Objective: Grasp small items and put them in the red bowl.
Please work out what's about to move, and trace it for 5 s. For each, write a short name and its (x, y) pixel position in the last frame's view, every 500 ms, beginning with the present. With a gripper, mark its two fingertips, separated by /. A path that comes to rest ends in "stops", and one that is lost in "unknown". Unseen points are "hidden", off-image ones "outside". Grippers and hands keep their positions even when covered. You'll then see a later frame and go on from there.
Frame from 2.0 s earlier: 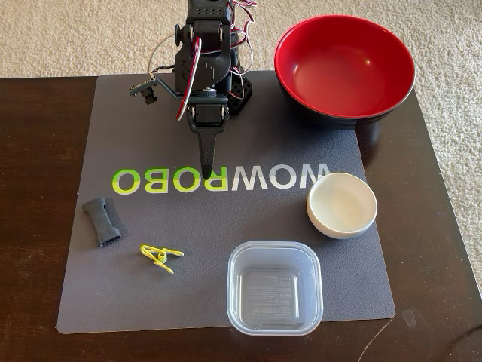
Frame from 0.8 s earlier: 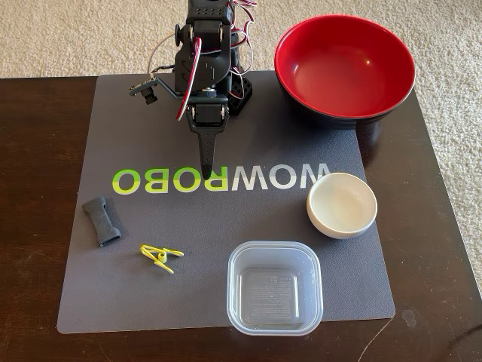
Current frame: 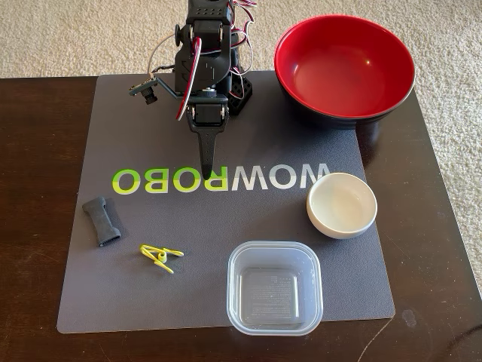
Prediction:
clear plastic container: (275, 288) (275, 288) (275, 288) (275, 288) (271, 281) (268, 274) (264, 267) (351, 129) (353, 80) (344, 76) (343, 80)
black robot gripper: (206, 176)/(206, 179) (206, 176)/(206, 179) (213, 178)/(215, 182) (196, 181)/(207, 189) (207, 201)/(216, 208) (217, 220)/(225, 227) (228, 240)/(234, 246) (310, 142)/(316, 140) (325, 114)/(345, 93) (304, 158)/(331, 156) (298, 197)/(316, 209)

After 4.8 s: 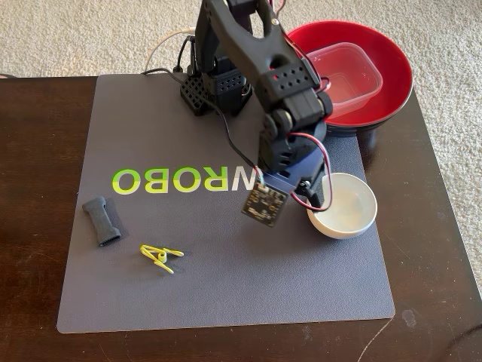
small white bowl: (342, 206) (334, 205) (308, 220) (360, 71) (343, 81) (339, 84) stops
yellow wire clip: (160, 256) (160, 256) (160, 256) (160, 256) (160, 256) (160, 256) (160, 256) (161, 256) (202, 254) (255, 254) (258, 254)
black robot gripper: (292, 195)/(317, 210) (306, 201)/(315, 206) (273, 198)/(280, 204) (328, 87)/(338, 75) (325, 94)/(355, 74) (238, 155)/(255, 163) (147, 223)/(142, 263) (155, 238)/(152, 270) (157, 245)/(154, 259) (204, 239)/(208, 269) (257, 236)/(268, 262)

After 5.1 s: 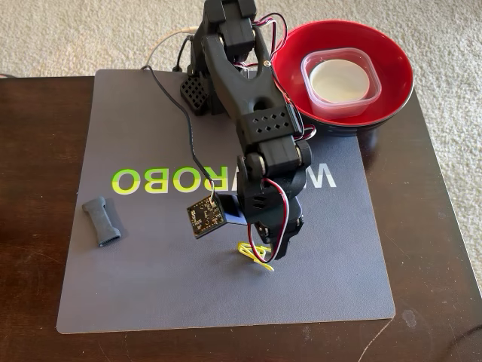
yellow wire clip: (258, 254) (255, 255) (253, 255) (285, 217) (366, 124) (359, 90) hidden (339, 92) stops
dark gray rubber sleeve: (102, 222) (102, 222) (102, 222) (102, 222) (102, 222) (102, 222) (102, 222) (102, 222) (102, 222) (117, 218) (210, 193)
black robot gripper: (267, 235)/(279, 259) (260, 242)/(270, 263) (256, 246)/(264, 263) (285, 212)/(292, 220) (355, 124)/(366, 118) (334, 104)/(366, 92) (316, 128)/(384, 143) (174, 168)/(171, 193) (109, 199)/(86, 221) (114, 210)/(103, 220) (203, 188)/(202, 193)

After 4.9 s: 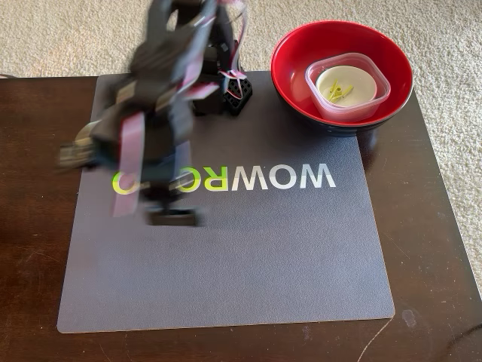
dark gray rubber sleeve: (174, 217) (353, 97) (343, 97) stops
black robot gripper: (167, 210)/(164, 217) (346, 98)/(355, 95) (339, 90)/(361, 74) (237, 165)/(244, 168) (206, 174)/(206, 179) (199, 169)/(199, 173) (194, 167)/(194, 170) stops

